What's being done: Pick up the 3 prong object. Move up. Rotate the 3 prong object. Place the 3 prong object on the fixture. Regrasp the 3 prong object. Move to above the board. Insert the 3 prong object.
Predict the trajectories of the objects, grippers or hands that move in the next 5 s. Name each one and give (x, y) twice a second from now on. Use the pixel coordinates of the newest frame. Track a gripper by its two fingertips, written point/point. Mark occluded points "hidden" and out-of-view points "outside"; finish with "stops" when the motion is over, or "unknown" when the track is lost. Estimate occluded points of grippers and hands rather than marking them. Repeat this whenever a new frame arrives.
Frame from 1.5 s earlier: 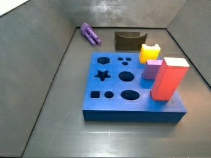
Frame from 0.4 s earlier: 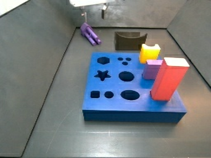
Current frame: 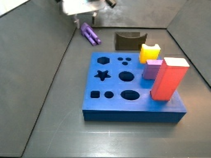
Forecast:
purple three-prong object: (90, 33) (89, 34) (87, 34) (86, 34) (85, 30) (89, 24) (96, 21) (96, 20) (91, 20) (86, 20) (82, 18)
gripper: (93, 25)/(79, 28) (89, 31)/(75, 33) (85, 31)/(78, 32) (84, 31)/(77, 32) (83, 27)/(77, 28) (84, 20)/(77, 22) (96, 17)/(89, 18) (97, 17)/(89, 18) (97, 18)/(89, 17) stops

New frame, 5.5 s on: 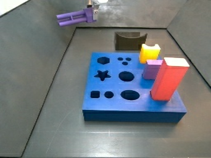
purple three-prong object: (78, 17) (77, 16) (78, 14) (82, 13) (86, 12) (89, 13) (91, 13) (92, 18) (93, 27) (93, 29) (93, 31)
gripper: (95, 19)/(91, 16) (94, 19)/(93, 16) (92, 19)/(94, 16) (91, 19)/(96, 16) (90, 18)/(97, 17) (89, 18)/(97, 17) (89, 17)/(97, 17) (89, 24)/(97, 24) (89, 35)/(97, 35) (90, 38)/(98, 38) (90, 38)/(98, 38)

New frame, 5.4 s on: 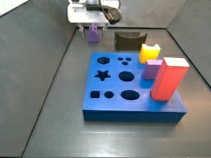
gripper: (85, 37)/(103, 37) (84, 26)/(103, 26) (83, 14)/(102, 14) (83, 17)/(101, 14) (85, 18)/(100, 13) (88, 18)/(97, 13) (91, 19)/(94, 13) (95, 19)/(91, 13) (98, 18)/(88, 13) (100, 18)/(86, 14) (102, 16)/(84, 15)

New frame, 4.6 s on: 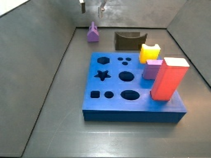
purple three-prong object: (93, 33) (93, 33) (93, 33) (93, 33) (93, 33) (93, 30) (93, 21) (94, 14) (97, 9) (100, 4) (106, 0)
gripper: (101, 17)/(85, 14) (102, 16)/(83, 15) (102, 17)/(83, 16) (102, 28)/(84, 28) (102, 38)/(85, 37) (98, 38)/(90, 38) (98, 29)/(89, 29) (98, 18)/(89, 18) (97, 4)/(88, 4) (101, 0)/(92, 1) (113, 2)/(103, 2)

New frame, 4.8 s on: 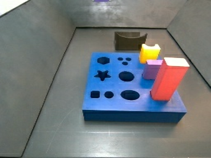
purple three-prong object: (102, 0) (112, 1) (121, 1) (132, 2) (133, 5) (132, 9) (132, 14) (131, 23) (132, 30) (133, 33) (133, 33)
gripper: (108, 1)/(99, 2) (118, 3)/(109, 3) (128, 4)/(118, 5) (140, 7)/(129, 8) (141, 7)/(130, 7) (141, 7)/(130, 6) (140, 16)/(129, 16) (138, 30)/(128, 30) (138, 30)/(128, 30) (146, 25)/(124, 24) (151, 4)/(126, 3)

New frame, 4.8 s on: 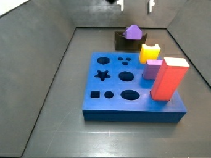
gripper: (149, 13)/(125, 13) outside outside outside outside outside outside outside outside (146, 15)/(124, 15) (144, 30)/(123, 30)

